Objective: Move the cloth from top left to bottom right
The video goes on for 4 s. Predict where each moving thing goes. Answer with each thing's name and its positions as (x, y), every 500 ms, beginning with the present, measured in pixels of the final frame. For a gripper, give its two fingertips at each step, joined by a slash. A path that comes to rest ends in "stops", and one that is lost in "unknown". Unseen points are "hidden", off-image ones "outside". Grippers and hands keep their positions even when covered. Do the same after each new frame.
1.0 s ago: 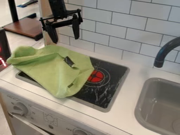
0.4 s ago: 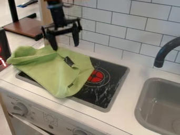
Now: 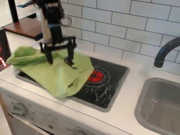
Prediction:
green cloth: (53, 69) (53, 68) (53, 68) (65, 76) (78, 82) (84, 85) (85, 88) stops
black robot gripper: (51, 64)/(71, 60) (51, 67)/(69, 65) (51, 68)/(69, 65) (61, 75)/(81, 73) (74, 82)/(94, 82) (79, 86)/(102, 88) (81, 85)/(105, 86) (81, 76)/(106, 73) (77, 66)/(102, 60)

